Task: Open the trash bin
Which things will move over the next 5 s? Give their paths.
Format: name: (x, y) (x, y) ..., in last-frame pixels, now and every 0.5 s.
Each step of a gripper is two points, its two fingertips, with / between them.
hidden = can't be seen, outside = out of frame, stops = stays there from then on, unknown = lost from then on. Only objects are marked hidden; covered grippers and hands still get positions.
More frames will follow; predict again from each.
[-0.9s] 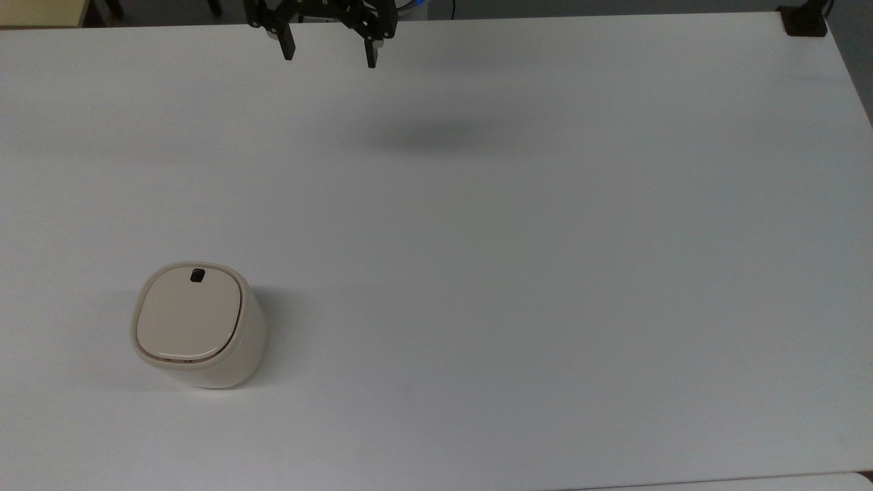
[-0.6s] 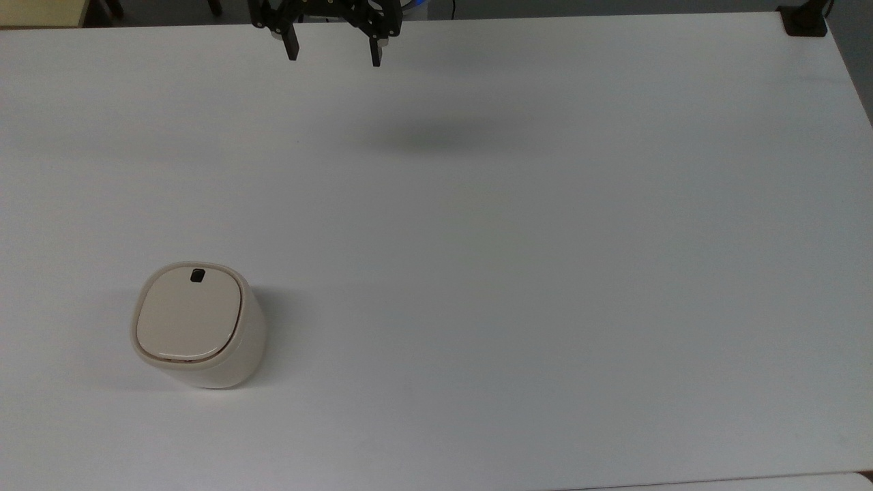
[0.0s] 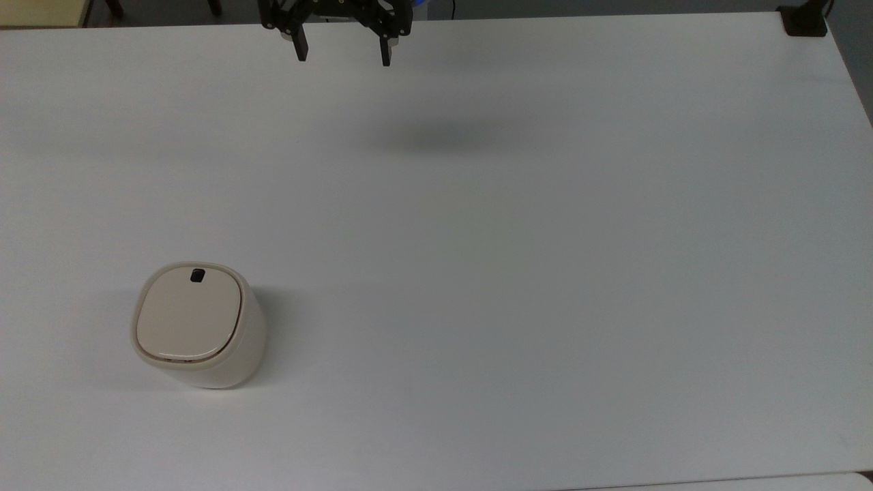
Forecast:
cream trash bin lid: (188, 314) (188, 314) (188, 314) (188, 314) (188, 314) (188, 314) (188, 314) (184, 314) (162, 334) stops
gripper: (307, 59)/(383, 62) (309, 61)/(385, 63) (302, 72)/(366, 68) (313, 119)/(313, 119) (244, 178)/(245, 178) (209, 245)/(209, 245) (195, 278)/(196, 279) (198, 287)/(198, 287) (189, 236)/(190, 237) (271, 154)/(274, 155) (326, 57)/(356, 65)

